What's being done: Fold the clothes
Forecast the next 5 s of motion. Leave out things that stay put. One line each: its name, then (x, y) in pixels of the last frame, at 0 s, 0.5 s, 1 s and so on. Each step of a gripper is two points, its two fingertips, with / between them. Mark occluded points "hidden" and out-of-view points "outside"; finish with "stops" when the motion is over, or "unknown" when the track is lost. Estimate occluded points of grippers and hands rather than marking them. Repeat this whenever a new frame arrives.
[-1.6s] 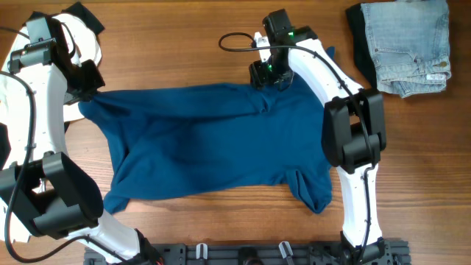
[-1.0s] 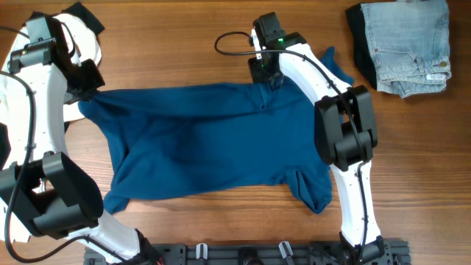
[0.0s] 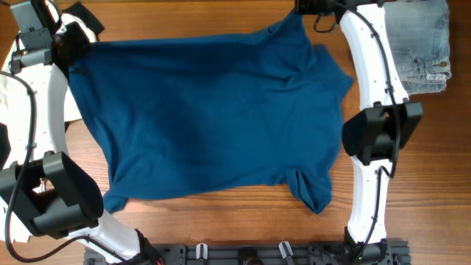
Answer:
blue shirt: (213, 110) (222, 121) (231, 131) (234, 136) stops
robot's left gripper: (75, 40)/(75, 40) (97, 87)/(97, 87) (103, 99)/(103, 99) (99, 120)/(120, 111) (93, 115)/(121, 103) (106, 147)/(136, 123) (132, 194)/(150, 165) (119, 220)/(123, 189) (105, 210)/(102, 183) (111, 200)/(111, 199) (111, 198)/(111, 198)
robot's right gripper: (300, 2)/(300, 2) (344, 43)/(345, 43) (335, 73)/(335, 73) (325, 74)/(345, 77) (336, 66)/(355, 70) (324, 77)/(344, 82) (306, 118)/(326, 123) (292, 118)/(315, 121) (291, 115)/(314, 118) (292, 119)/(314, 121) (295, 156)/(314, 159)

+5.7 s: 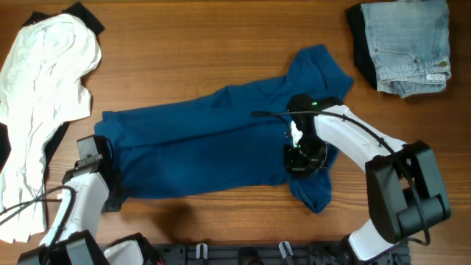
blue shirt: (235, 136) (236, 122) (237, 113) stops
robot's left gripper: (110, 197)/(110, 197) (97, 174)/(97, 174) (88, 154)/(88, 154) (91, 141)/(91, 141) (112, 113)/(112, 113) (94, 131)/(113, 103) (95, 135)/(114, 107) (96, 138)/(115, 110) (96, 140)/(115, 111) (87, 139)/(116, 116) (90, 146)/(118, 130)
robot's right gripper: (296, 178)/(296, 178) (291, 104)/(292, 104) (294, 86)/(294, 85) (290, 73)/(290, 73) (298, 74)/(298, 74) (287, 94)/(315, 89) (284, 117)/(298, 111) (301, 89)/(301, 89) (309, 74)/(341, 71) (297, 44)/(331, 39) (280, 49)/(314, 41)

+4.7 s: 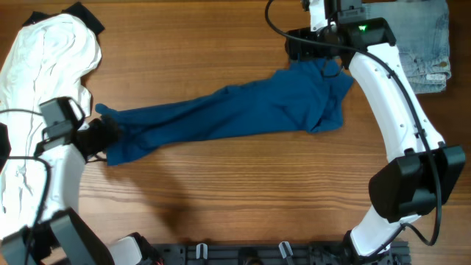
blue shirt: (238, 110) (238, 110) (233, 110) (227, 109) (236, 108) (241, 108) (237, 108) (237, 108) (237, 108) (236, 108) (241, 106)
robot's left gripper: (88, 148)/(117, 127) (92, 139)/(118, 126) (115, 141)/(115, 141) (81, 121)/(81, 120) (178, 97)/(179, 97) (185, 115)/(217, 110) (216, 111)/(248, 112) (219, 88)/(252, 90) (150, 85)/(187, 77) (123, 101)/(159, 87) (119, 101)/(156, 88)
robot's right gripper: (288, 47)/(322, 40) (280, 50)/(314, 42) (279, 56)/(312, 49) (277, 63)/(309, 56) (277, 63)/(309, 56) (277, 63)/(310, 55) (289, 60)/(322, 57) (297, 80)/(328, 78) (293, 94)/(322, 92) (289, 99)/(312, 100) (297, 89)/(298, 89)

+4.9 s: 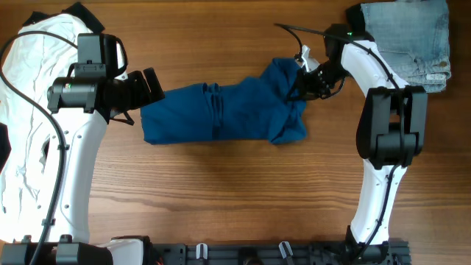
blue shirt: (233, 109) (272, 94) (252, 96) (235, 109) (235, 109) (235, 109) (235, 111) (239, 112) (249, 109) (260, 101) (269, 96)
robot's left gripper: (121, 101)/(157, 87) (101, 102)/(140, 88) (84, 104)/(123, 87) (84, 104)/(123, 87) (87, 102)/(125, 85) (88, 105)/(124, 88) (93, 107)/(128, 91) (94, 107)/(129, 91) (95, 106)/(130, 90) (97, 105)/(131, 88) (92, 103)/(126, 86)
robot's right gripper: (290, 97)/(291, 97) (334, 71)/(335, 71) (251, 80)/(252, 80) (206, 112)/(227, 97) (214, 100)/(239, 84) (207, 110)/(225, 96) (238, 82)/(244, 80) (235, 105)/(253, 98) (237, 103)/(264, 95) (269, 82)/(297, 76) (237, 67)/(268, 55)

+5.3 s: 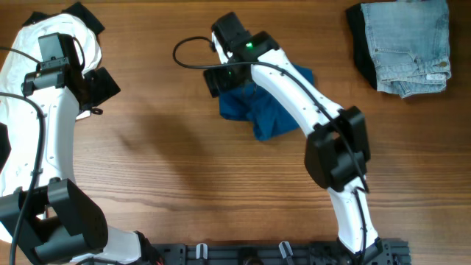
blue shirt: (269, 96) (282, 97) (295, 97) (326, 88) (386, 65) (429, 58) (415, 54) (400, 43) (398, 35) stops
robot's right gripper: (214, 89)/(245, 77) (223, 104)/(250, 93) (248, 100)/(251, 100) (325, 28)/(328, 27) (422, 4)/(425, 7) outside (446, 13)/(449, 15) outside outside (403, 16)/(435, 26) (401, 24)/(434, 35)

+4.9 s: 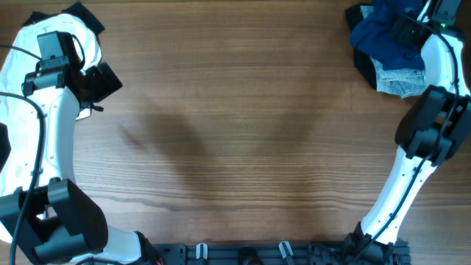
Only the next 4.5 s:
robot's left gripper: (81, 104)/(113, 83) (81, 104)/(113, 83) (81, 104)/(113, 83) (81, 104)/(113, 83) (81, 103)/(113, 83) (81, 103)/(113, 83) (81, 103)/(113, 83) (81, 103)/(113, 83) (81, 76)/(115, 57) (91, 122)/(127, 109)
robot's right gripper: (397, 28)/(429, 38) outside (382, 12)/(424, 19) (365, 52)/(411, 49) (319, 129)/(358, 118) (321, 141)/(359, 131) stops

